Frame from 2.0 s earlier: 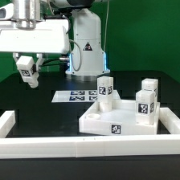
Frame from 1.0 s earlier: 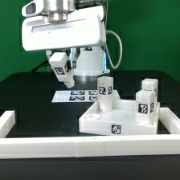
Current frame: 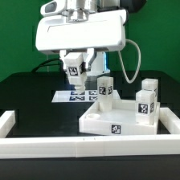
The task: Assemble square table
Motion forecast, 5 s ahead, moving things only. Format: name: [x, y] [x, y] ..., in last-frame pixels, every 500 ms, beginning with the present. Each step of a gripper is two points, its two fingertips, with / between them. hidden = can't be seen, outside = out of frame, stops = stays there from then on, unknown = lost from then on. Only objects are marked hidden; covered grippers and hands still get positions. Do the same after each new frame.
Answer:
white table leg with markers: [76, 72] [85, 75] [87, 83] [89, 91] [91, 97] [93, 101] stops
gripper: [71, 71]/[83, 70] [79, 73]/[91, 73] [80, 86]/[93, 86] [81, 88]/[94, 89] [86, 95]/[99, 95] [88, 100]/[101, 101] [88, 101]/[101, 102] [81, 101]/[109, 103] [79, 89]/[108, 89] [80, 87]/[109, 86] [74, 92]/[103, 92]

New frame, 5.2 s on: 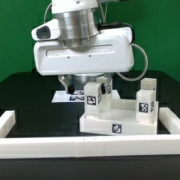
white table leg with markers: [93, 101] [93, 101] [90, 101] [88, 100] [94, 101] [101, 101] stops
white square tabletop: [121, 116] [121, 116] [121, 117] [121, 116] [125, 115] [129, 114] stops
white table leg with markers: [148, 94] [148, 94] [149, 95] [150, 95] [148, 93] [143, 91] stops
white table leg with markers: [145, 107] [145, 107] [143, 108] [143, 108] [150, 106] [156, 103] stops
gripper: [73, 93]/[102, 92] [73, 94]/[101, 93] [81, 93]/[94, 93] [80, 92]/[90, 94] [90, 91]/[94, 95] [100, 91]/[98, 96] [101, 88]/[100, 98] [93, 90]/[109, 96] [90, 92]/[114, 95] [89, 94]/[118, 94] [95, 94]/[109, 94]

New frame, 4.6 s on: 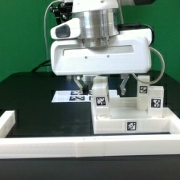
gripper: [88, 94]/[118, 94] [96, 94]/[109, 94] [96, 94]/[108, 95] [97, 93]/[105, 96] [102, 93]/[103, 97] [104, 92]/[102, 99] [100, 92]/[110, 99] [94, 93]/[115, 98] [89, 95]/[117, 96] [93, 96]/[109, 95] [94, 96]/[108, 96]

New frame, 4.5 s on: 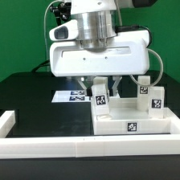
white square tabletop: [129, 115] [129, 115] [129, 115] [129, 115] [129, 115] [128, 115] [128, 114] [127, 114] [124, 111] stops
white table leg with markers: [101, 93] [101, 93] [101, 93] [101, 93] hidden hidden hidden [99, 93] [95, 91] stops
white table leg with markers: [144, 92] [144, 92] [144, 92] [143, 92] [142, 92] [142, 92] [141, 91] [141, 91] [136, 89] stops
white table leg with markers: [156, 103] [156, 103] [156, 103] [156, 103] [156, 103] [156, 103] [156, 103] [155, 102] [152, 99] stops
gripper: [93, 96]/[109, 95] [94, 96]/[108, 96] [95, 95]/[106, 97] [97, 95]/[101, 98] [98, 95]/[99, 99] [96, 93]/[106, 100] [93, 95]/[114, 99] [94, 99]/[123, 100] [88, 96]/[119, 95] [89, 93]/[120, 91] [85, 87]/[115, 85]

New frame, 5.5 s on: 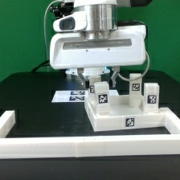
white table leg with markers: [95, 91] [95, 91] [95, 91] [94, 91] [91, 92] stops
white table leg with markers: [136, 89] [136, 89] [136, 89] [134, 89] [131, 89] stops
gripper: [90, 88]/[108, 87] [92, 87]/[106, 87] [94, 88]/[106, 88] [97, 88]/[107, 89] [102, 89]/[106, 91] [101, 88]/[113, 92] [95, 89]/[120, 90] [92, 90]/[121, 89] [93, 91]/[122, 89] [95, 91]/[113, 89] [97, 91]/[110, 90]

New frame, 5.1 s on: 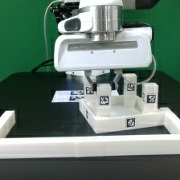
gripper: [97, 90]/[110, 90] [95, 90]/[108, 91] [98, 90]/[106, 92] [99, 90]/[104, 93] [96, 90]/[115, 93] [91, 91]/[119, 92] [91, 91]/[121, 91] [89, 92]/[118, 90] [97, 92]/[110, 91] [96, 91]/[109, 92] [96, 91]/[105, 92]

